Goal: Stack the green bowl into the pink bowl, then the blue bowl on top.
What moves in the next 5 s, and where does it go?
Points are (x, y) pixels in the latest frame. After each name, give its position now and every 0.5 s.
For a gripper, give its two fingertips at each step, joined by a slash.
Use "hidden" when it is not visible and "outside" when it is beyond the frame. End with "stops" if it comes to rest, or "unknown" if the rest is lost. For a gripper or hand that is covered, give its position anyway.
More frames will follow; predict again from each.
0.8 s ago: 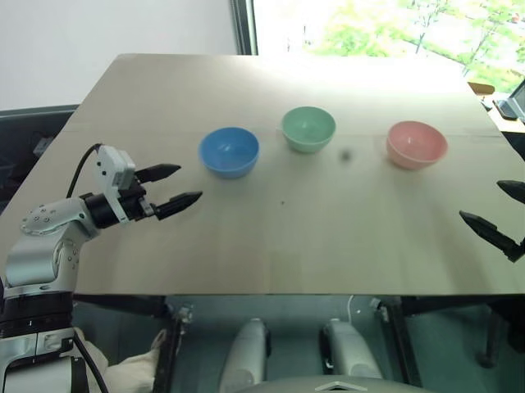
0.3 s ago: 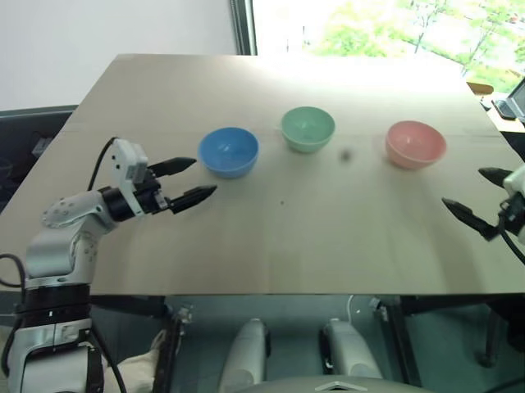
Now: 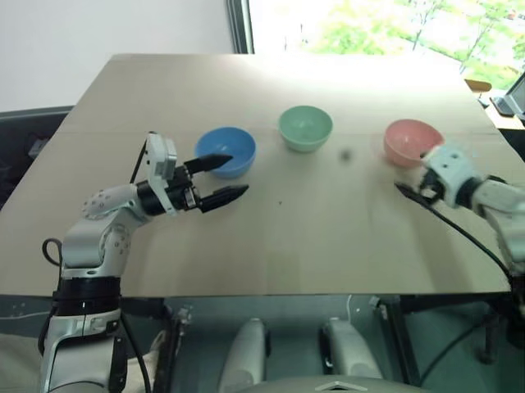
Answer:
pink bowl: (416, 145) (416, 143) (357, 164) (329, 182) (326, 188) (326, 188) (326, 188) (326, 188) (322, 188) (325, 188) (326, 189)
green bowl: (308, 129) (308, 129) (308, 129) (308, 129) (308, 129) (308, 123) (308, 108) (321, 125) (322, 164) (326, 180) (328, 181)
left gripper: (233, 157)/(249, 187) (233, 162)/(249, 193) (226, 163)/(245, 193) (227, 155)/(248, 183) (245, 128)/(264, 152) (283, 124)/(293, 143) (299, 128)/(302, 137) (309, 155)/(308, 159) (316, 152)/(313, 171) (264, 141)/(262, 166) (233, 155)/(235, 178)
right gripper: (421, 156)/(394, 183) (409, 148)/(397, 163) (346, 183)/(338, 193) (317, 201)/(310, 222) (342, 170)/(323, 208) (383, 147)/(351, 186) (405, 152)/(366, 188) (433, 154)/(390, 187) (442, 155)/(398, 188) (410, 156)/(374, 191) (381, 156)/(352, 193)

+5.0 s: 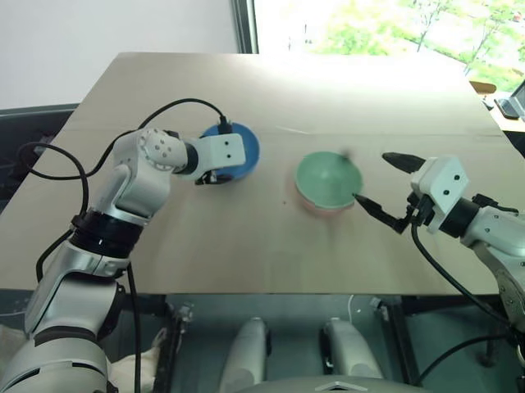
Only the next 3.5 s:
blue bowl: (230, 151) (226, 151) (227, 151) (228, 151) (243, 144) (314, 130) (332, 160) (330, 183)
left gripper: (233, 155)/(235, 178) (239, 161)/(240, 166) (240, 160)/(240, 172) (241, 159)/(240, 179) (254, 165)/(254, 172) (309, 163)/(311, 171) (326, 178)/(317, 196) (331, 188)/(313, 213)
right gripper: (381, 156)/(352, 193) (389, 160)/(358, 196) (390, 160)/(358, 196) (392, 159)/(359, 195) (397, 158)/(363, 194) (423, 174)/(384, 206) (458, 191)/(413, 225) (476, 200)/(427, 235)

